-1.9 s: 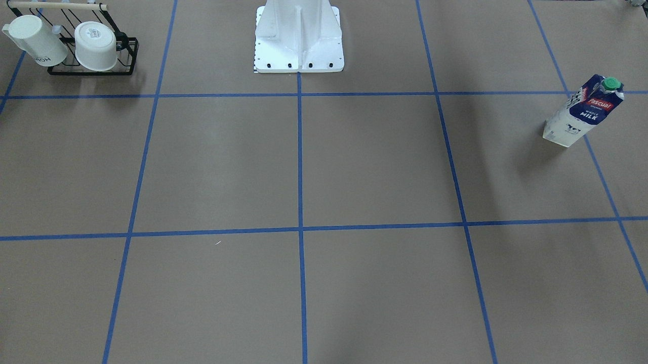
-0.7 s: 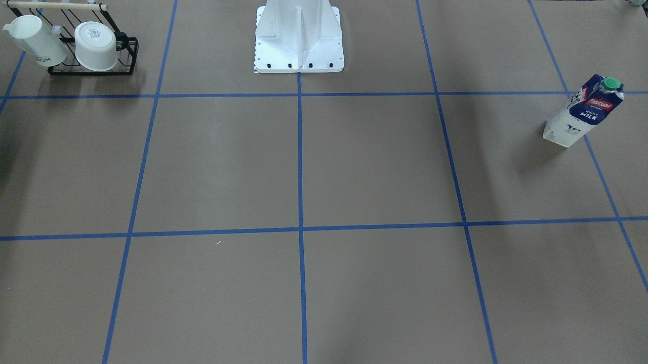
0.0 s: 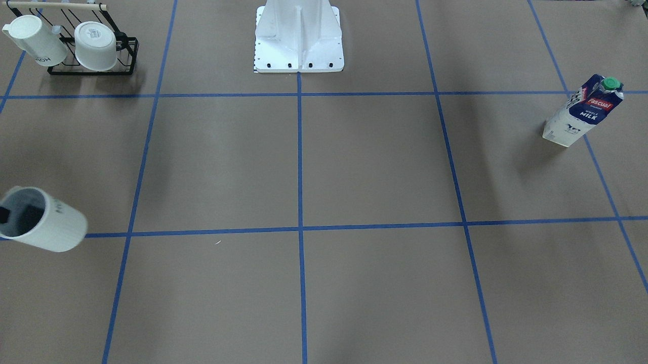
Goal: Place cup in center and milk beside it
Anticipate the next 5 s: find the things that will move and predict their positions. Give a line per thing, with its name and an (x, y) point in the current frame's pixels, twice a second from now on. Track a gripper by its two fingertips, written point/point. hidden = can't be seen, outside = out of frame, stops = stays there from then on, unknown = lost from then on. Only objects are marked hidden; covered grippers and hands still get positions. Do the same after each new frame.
white mug with dark interior: (43, 219) (225, 202) (260, 206) (276, 212) (286, 216) stops
robot's left gripper: outside outside outside outside outside outside outside outside/(622, 99) (644, 103)/(606, 91) (635, 97)/(599, 85) (629, 98)/(593, 85)
robot's right gripper: (63, 210)/(61, 210) (217, 195)/(215, 195) (266, 203)/(264, 203) (267, 207)/(266, 207) (277, 211)/(265, 212) (280, 211)/(239, 214) (233, 215)/(189, 216) (205, 211)/(162, 211) (199, 207)/(156, 208) (196, 208)/(154, 208) (194, 209)/(152, 209)

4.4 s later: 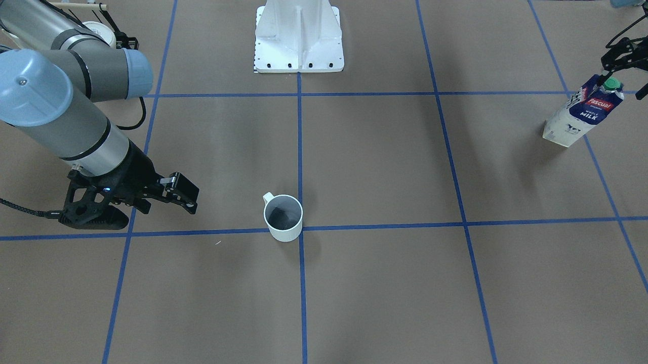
blue and white milk carton: (583, 111) (583, 111) (583, 111) (583, 111) (583, 111) (556, 124) (523, 140) (477, 160) (410, 186) (356, 200) (329, 207)
robot's left gripper: (637, 97)/(600, 85) (629, 98)/(593, 85) (623, 99)/(588, 87) (622, 101)/(587, 89) (610, 102)/(590, 95) (607, 103)/(588, 96) (595, 125)/(573, 121) (490, 148)/(467, 148) (408, 179)/(386, 180) (354, 191)/(332, 193) (344, 194)/(324, 195)
robot's right gripper: (196, 208)/(154, 208) (194, 209)/(152, 209) (191, 210)/(149, 209) (191, 209)/(149, 209) (191, 209)/(150, 208) (192, 208)/(150, 208) (190, 207)/(149, 207) (189, 205)/(148, 205) (185, 200)/(145, 200) stops

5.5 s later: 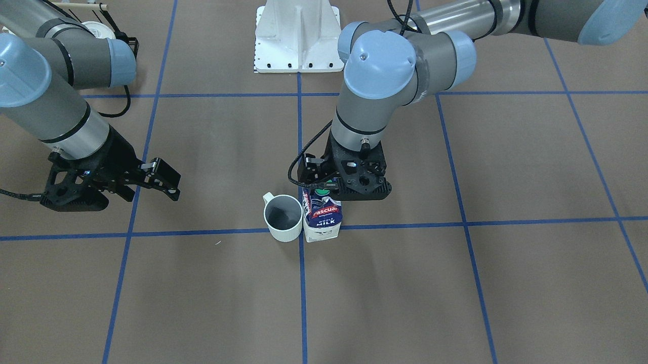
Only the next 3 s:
robot's left gripper: (356, 191)/(316, 191) (437, 187)/(392, 186) (604, 166)/(560, 170) outside/(631, 141) outside stops
robot's right gripper: (179, 195)/(138, 196) (152, 200)/(110, 200) (58, 192)/(14, 192) outside outside outside outside

